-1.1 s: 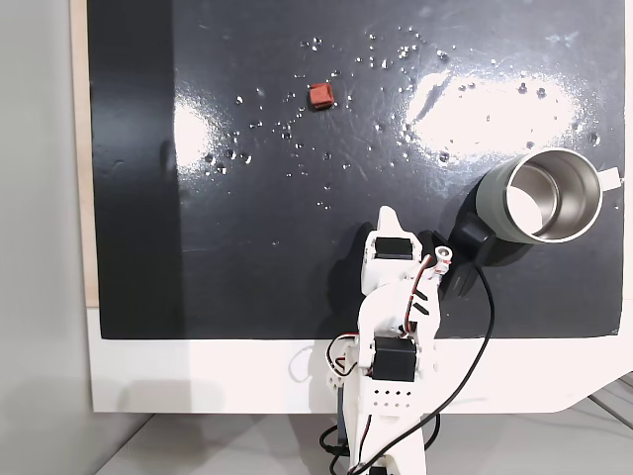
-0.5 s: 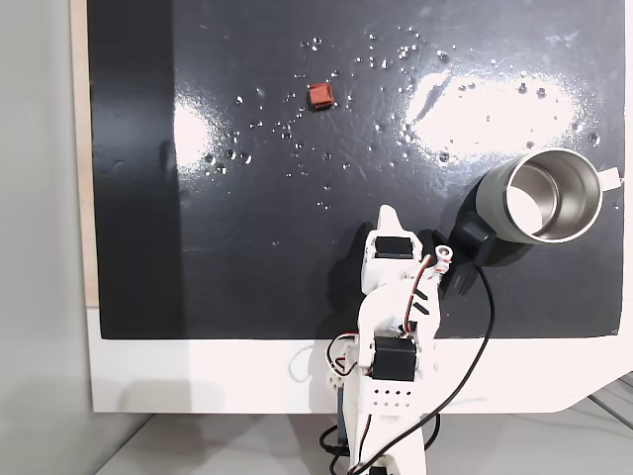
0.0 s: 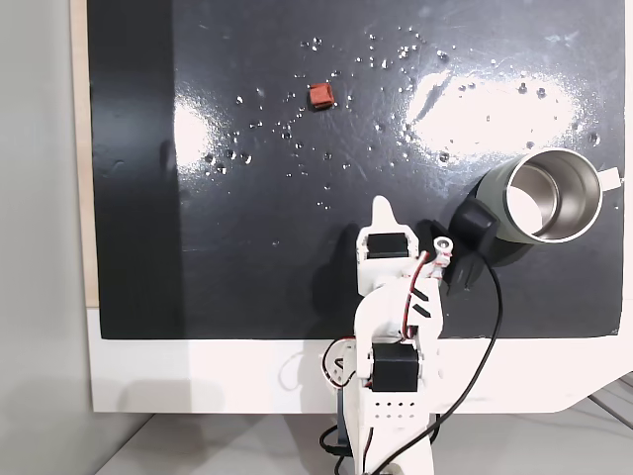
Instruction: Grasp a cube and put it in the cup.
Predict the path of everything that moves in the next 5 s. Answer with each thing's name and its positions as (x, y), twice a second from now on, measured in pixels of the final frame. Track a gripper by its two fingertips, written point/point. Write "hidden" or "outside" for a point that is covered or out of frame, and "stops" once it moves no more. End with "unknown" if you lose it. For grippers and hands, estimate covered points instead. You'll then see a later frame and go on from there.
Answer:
gripper: (385, 200)/(385, 200) (379, 146)/(379, 146) (340, 110)/(340, 110) (329, 99)/(329, 99) (328, 96)/(327, 94) (328, 101)/(324, 53) (329, 106)/(323, 62) (328, 106)/(323, 66) (329, 111)/(324, 74) (329, 111)/(328, 98) (330, 104)/(328, 93)

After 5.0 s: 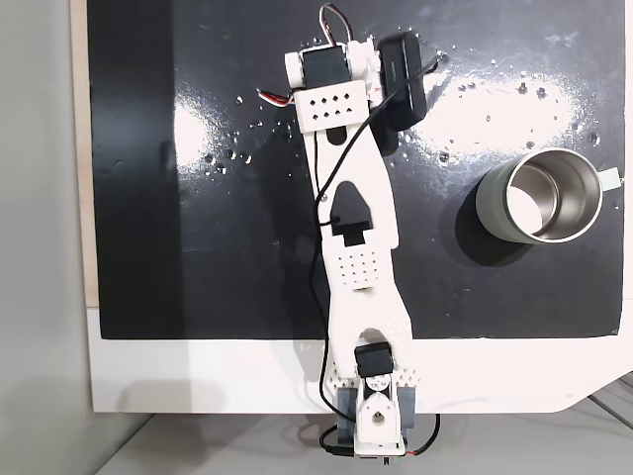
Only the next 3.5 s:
small red cube: hidden hidden hidden hidden hidden (553, 208) (541, 207) (529, 205)
gripper: (330, 104)/(328, 93) (339, 77)/(338, 64) (362, 75)/(363, 61) (498, 114)/(507, 100) (560, 194)/(570, 184) (556, 222)/(565, 213) (559, 226)/(591, 198) (562, 229)/(594, 200)

